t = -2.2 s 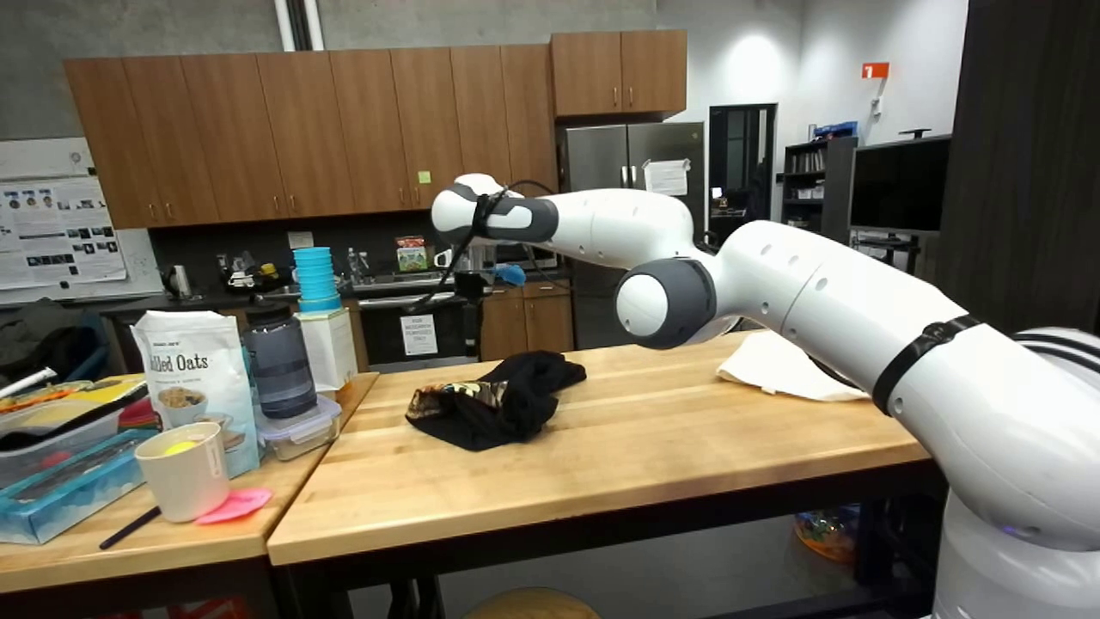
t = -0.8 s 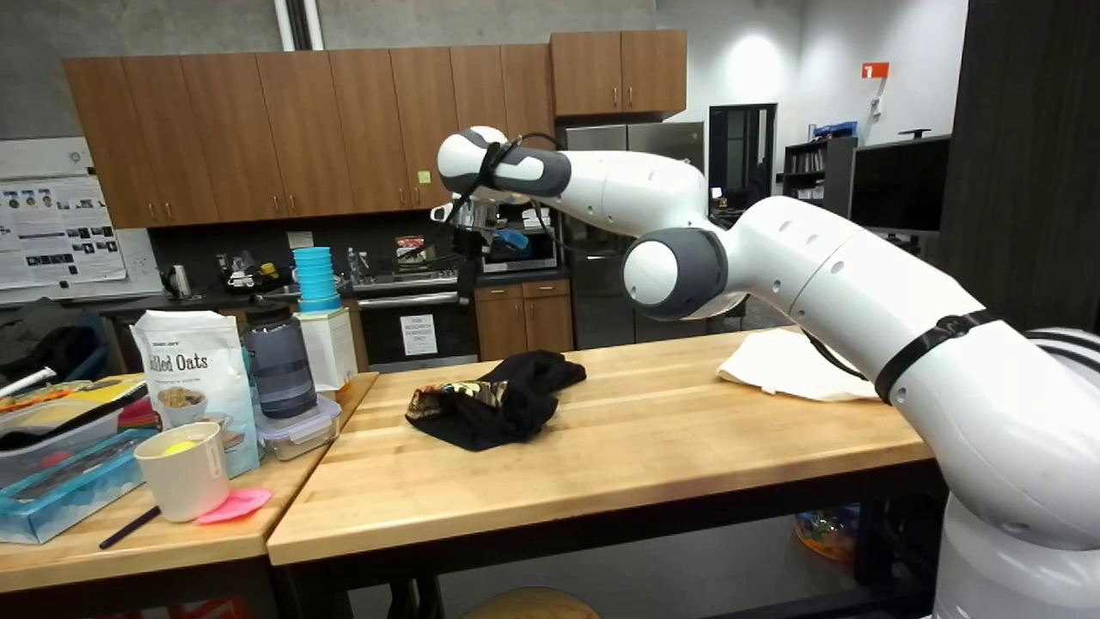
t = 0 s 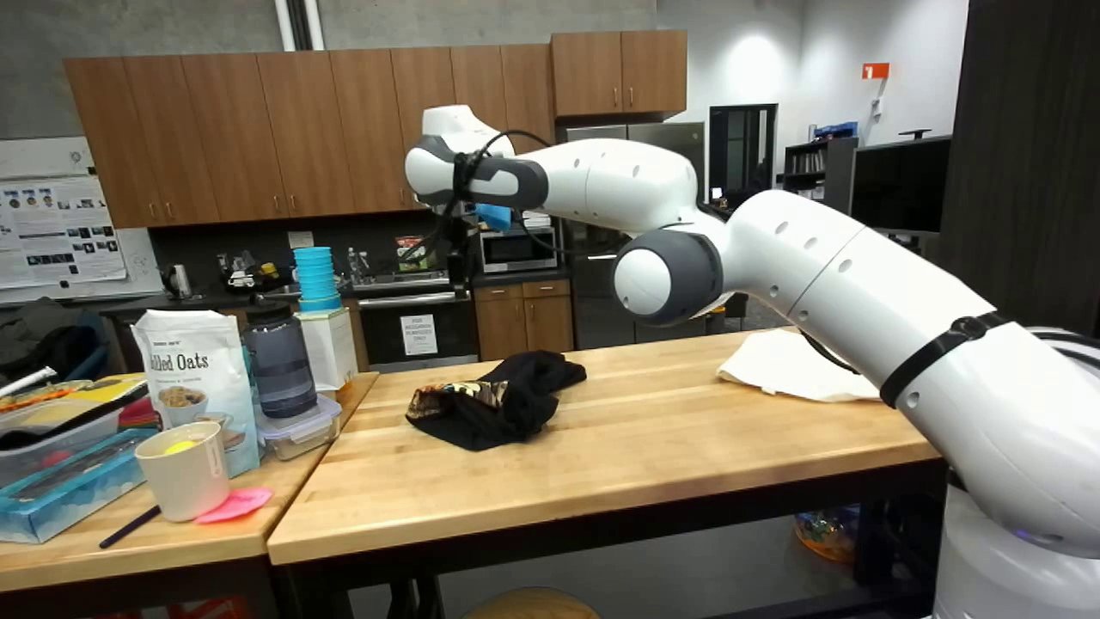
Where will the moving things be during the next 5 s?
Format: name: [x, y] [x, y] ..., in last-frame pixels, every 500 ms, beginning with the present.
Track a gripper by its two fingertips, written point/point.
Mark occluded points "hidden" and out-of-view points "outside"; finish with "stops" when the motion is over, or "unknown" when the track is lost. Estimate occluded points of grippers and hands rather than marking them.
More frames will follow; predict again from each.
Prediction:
gripper: [467, 279]/[461, 298] [486, 268]/[475, 291] [505, 268]/[486, 292] [517, 283]/[493, 305] [523, 310]/[495, 322] [533, 339]/[506, 342] [525, 366]/[503, 362] [537, 379]/[519, 379] [563, 373]/[549, 387] [562, 356]/[547, 373] [571, 324]/[546, 339]

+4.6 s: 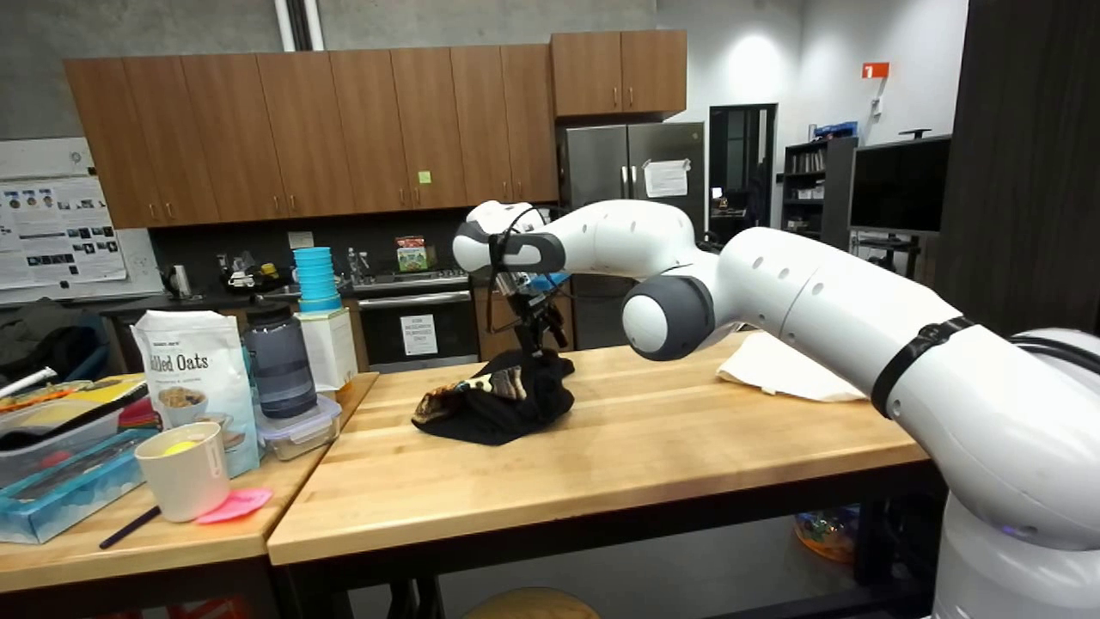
black printed sweatshirt: [502, 399] [502, 399] [502, 399] [502, 399] [502, 399] [502, 400] [507, 389] [512, 371] [497, 373] [485, 393] [486, 405]
gripper: [564, 349]/[547, 366] [572, 323]/[545, 337] [562, 331]/[529, 341] [552, 355]/[518, 365] [552, 374]/[519, 384] [538, 384]/[523, 387] [533, 365]/[527, 366] [529, 324]/[523, 324] [502, 324]/[497, 324] [493, 339]/[487, 338] [503, 340]/[484, 334]

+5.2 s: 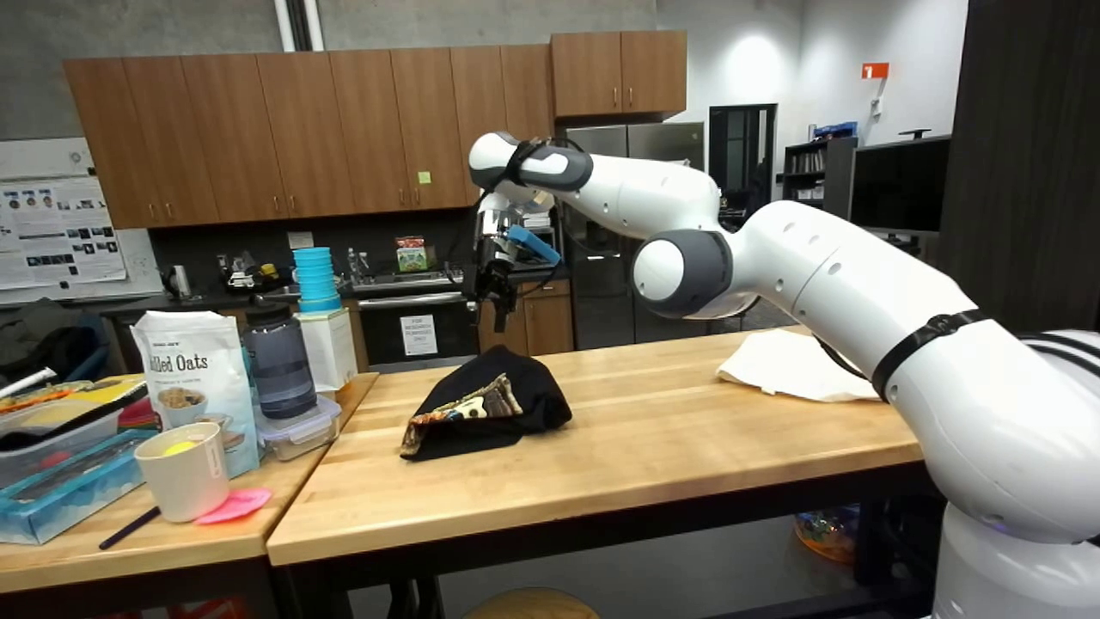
black printed sweatshirt: [486, 406] [487, 406] [488, 407] [497, 403] [505, 399] [512, 395] stops
gripper: [497, 333]/[474, 326] [493, 342]/[470, 333] [512, 384]/[493, 377] [536, 385]/[523, 392] [544, 356]/[537, 375] [531, 328]/[515, 349] [513, 344]/[495, 354] [515, 360]/[502, 360] [529, 373]/[518, 372] [557, 377]/[551, 388] [569, 369]/[566, 388]

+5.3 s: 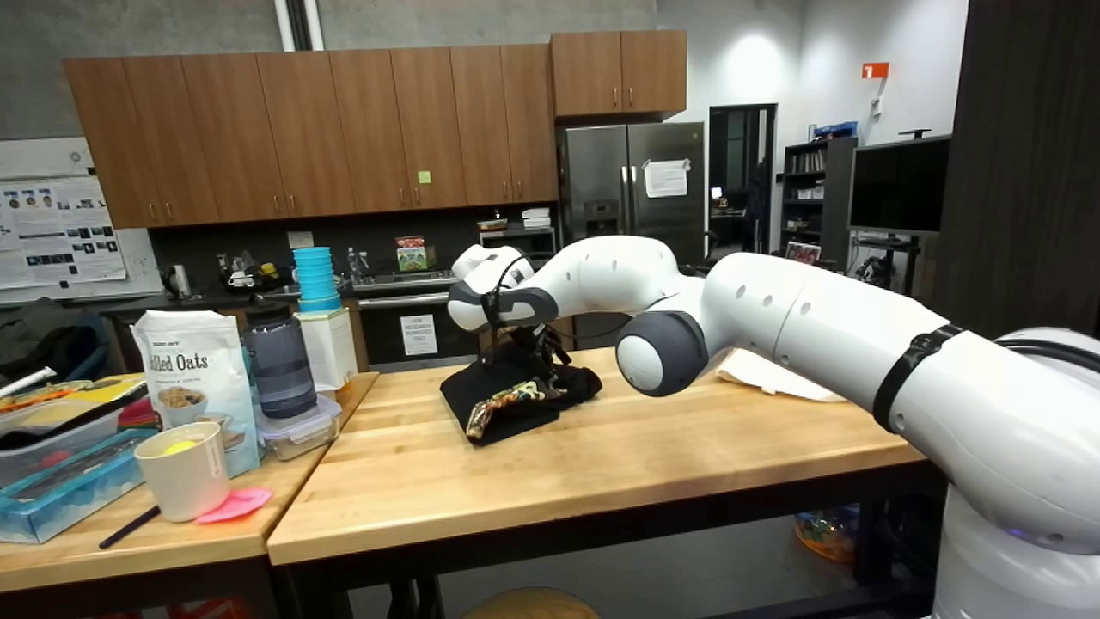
gripper: [569, 364]/[564, 386] [560, 346]/[554, 372] [542, 315]/[530, 344] [521, 320]/[502, 342] [498, 347]/[479, 358] [521, 378]/[505, 380] [549, 392]/[536, 398] [547, 373]/[538, 390] [523, 318]/[509, 338] [518, 287]/[501, 307] [514, 267]/[494, 287]

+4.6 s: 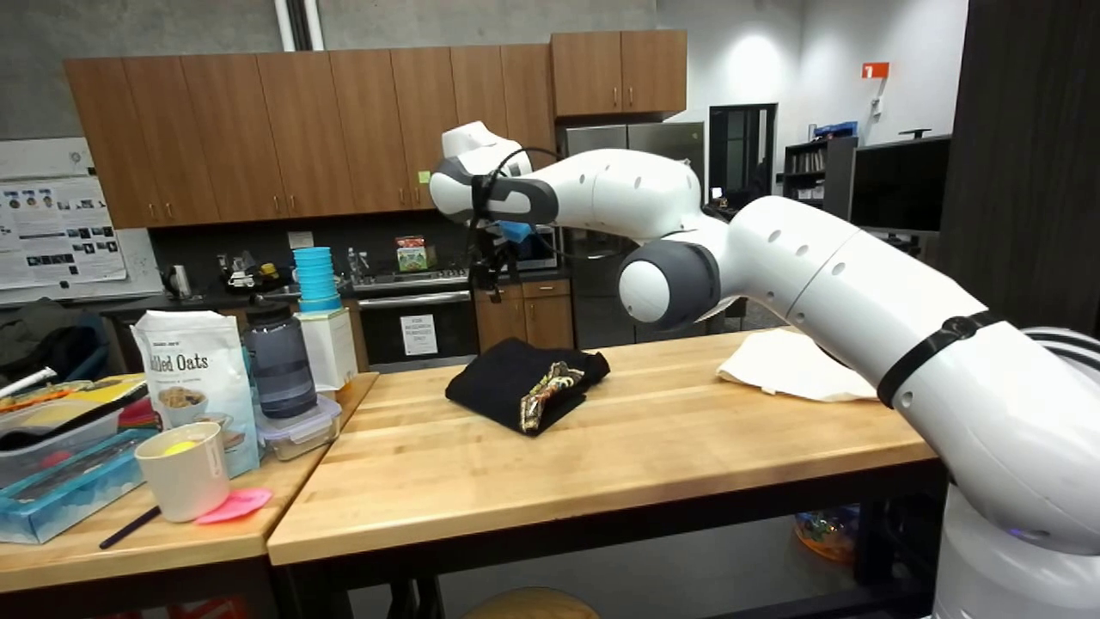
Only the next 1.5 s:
gripper: [515, 282]/[498, 303] [515, 263]/[494, 283] [515, 248]/[491, 266] [517, 239]/[490, 257]

